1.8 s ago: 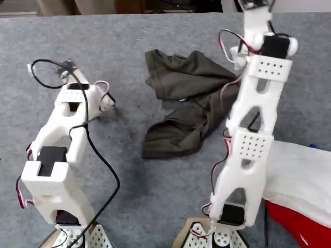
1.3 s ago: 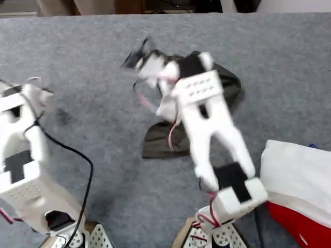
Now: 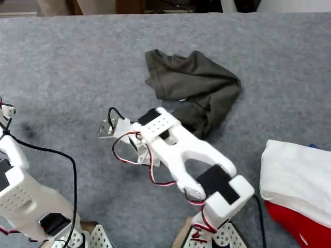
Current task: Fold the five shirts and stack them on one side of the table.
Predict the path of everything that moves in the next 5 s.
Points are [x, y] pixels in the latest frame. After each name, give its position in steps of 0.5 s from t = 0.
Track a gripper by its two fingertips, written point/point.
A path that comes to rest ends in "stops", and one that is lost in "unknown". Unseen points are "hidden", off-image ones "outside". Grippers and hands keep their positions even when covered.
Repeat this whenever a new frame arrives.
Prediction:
dark olive T-shirt: [191, 101] [191, 101] [191, 101] [191, 101] [191, 101] [191, 96] [181, 74] [169, 75] [133, 97] [145, 103] [162, 105]
left gripper: [15, 110]/[12, 115] [15, 110]/[12, 115] [17, 111]/[14, 116] [17, 111]/[14, 116] [17, 111]/[14, 116] [17, 111]/[14, 116] [19, 110]/[16, 115] [22, 109]/[19, 114] [24, 109]/[21, 114] [35, 108]/[31, 112] [71, 107]/[64, 110]
right gripper: [151, 164]/[159, 152] [151, 163]/[159, 152] [146, 161]/[155, 151] [148, 163]/[153, 157] [149, 158]/[152, 155] [149, 130]/[153, 127] [135, 48]/[139, 45] [134, 19]/[139, 17] [111, 6]/[117, 4] [157, 21]/[162, 20] [205, 46]/[209, 45]

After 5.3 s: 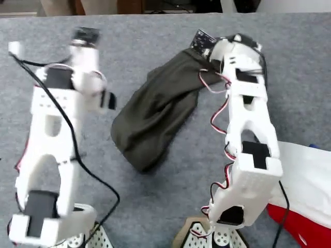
dark olive T-shirt: [164, 106] [170, 101] [167, 93] [155, 79] [143, 77] [140, 80] [140, 80] [140, 78] [139, 76] [139, 75] [145, 86]
left gripper: [114, 107]/[102, 107] [151, 138]/[137, 137] [133, 123]/[126, 123] [99, 82]/[95, 83] [97, 73]/[90, 74] [135, 84]/[122, 85] [139, 91]/[131, 91] [129, 77]/[125, 77] [124, 70]/[119, 70] [120, 66]/[116, 67] [113, 77]/[109, 77]
right gripper: [217, 64]/[220, 62] [243, 60]/[247, 59] [238, 66]/[242, 65] [229, 71]/[233, 70] [222, 73]/[227, 72] [220, 74]/[224, 72] [220, 74]/[224, 72] [220, 74]/[224, 72] [221, 71]/[225, 70] [223, 68]/[227, 67] [232, 71]/[238, 70]

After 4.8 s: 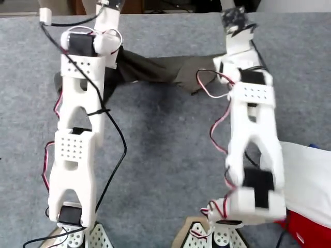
dark olive T-shirt: [139, 74] [155, 105] [171, 135] [176, 150] [163, 139] [151, 128] [149, 126] stops
left gripper: [117, 64]/[113, 65] [106, 97]/[103, 97] [96, 130]/[92, 129] [90, 141]/[86, 140] [93, 119]/[87, 120] [96, 96]/[88, 100] [112, 105]/[101, 107] [131, 122]/[118, 122] [130, 127]/[118, 126] [131, 131]/[121, 129] [130, 134]/[122, 132]
right gripper: [223, 66]/[228, 65] [246, 79]/[253, 78] [269, 92]/[279, 91] [267, 95]/[278, 95] [228, 86]/[236, 85] [189, 76]/[194, 74] [183, 73]/[187, 71] [185, 71]/[189, 69] stops

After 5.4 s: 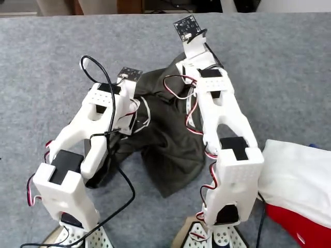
dark olive T-shirt: [150, 125] [150, 125] [150, 125] [150, 125] [150, 125] [150, 125] [150, 125] [150, 125] [150, 125] [151, 123] [151, 109]
left gripper: [128, 136]/[122, 134] [129, 134]/[122, 133] [130, 133]/[123, 131] [131, 130]/[123, 128] [132, 125]/[121, 123] [134, 128]/[123, 126] [132, 131]/[122, 129] [133, 132]/[126, 130] [133, 131]/[129, 130] [136, 111]/[131, 111] [102, 74]/[98, 74]
right gripper: [186, 71]/[190, 69] [186, 71]/[190, 69] [186, 71]/[190, 69] [186, 71]/[190, 69] [186, 71]/[190, 69] [186, 71]/[190, 69] [186, 71]/[190, 69] [186, 71]/[190, 69] [186, 71]/[190, 69] [186, 70]/[190, 68] [211, 46]/[216, 44]

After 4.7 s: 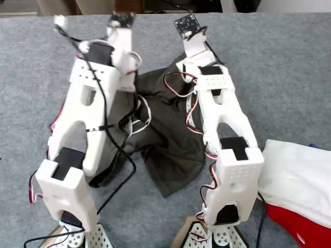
dark olive T-shirt: [151, 121] [151, 98] [159, 75] [169, 112] [160, 143] [154, 129] [148, 115] [146, 117] [148, 132] [150, 138] [151, 139]
left gripper: [133, 92]/[129, 91] [75, 58]/[71, 59] [31, 27]/[27, 27] [5, 57]/[2, 60] [35, 99]/[29, 101] [45, 82]/[40, 83] [56, 64]/[51, 66] [69, 66]/[65, 68] [81, 96]/[77, 97] [83, 125]/[79, 126] [80, 146]/[76, 147]
right gripper: [186, 69]/[190, 67] [233, 26]/[238, 24] [292, 6]/[299, 5] [321, 38]/[325, 35] [242, 31]/[250, 29] [227, 31]/[234, 29] [211, 31]/[217, 29] [207, 48]/[211, 46] [217, 80]/[221, 77] [225, 123]/[229, 120] [228, 170]/[232, 167]

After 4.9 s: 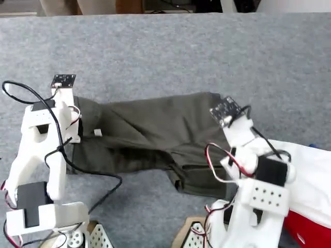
left gripper: [81, 142]/[77, 143] [79, 157]/[75, 158] [80, 163]/[76, 163] [84, 165]/[77, 165] [83, 159]/[71, 159] [89, 139]/[77, 141] [83, 136]/[75, 138] [79, 134]/[71, 136] [86, 118]/[77, 120] [80, 117]/[73, 119] [94, 107]/[86, 109]
right gripper: [228, 166]/[232, 163] [228, 179]/[232, 176] [226, 181]/[230, 178] [226, 181]/[230, 178] [226, 181]/[237, 172] [213, 145]/[228, 136] [209, 121]/[223, 113] [212, 116]/[224, 109] [208, 104]/[220, 96] [210, 100]/[221, 94] [213, 83]/[225, 78]

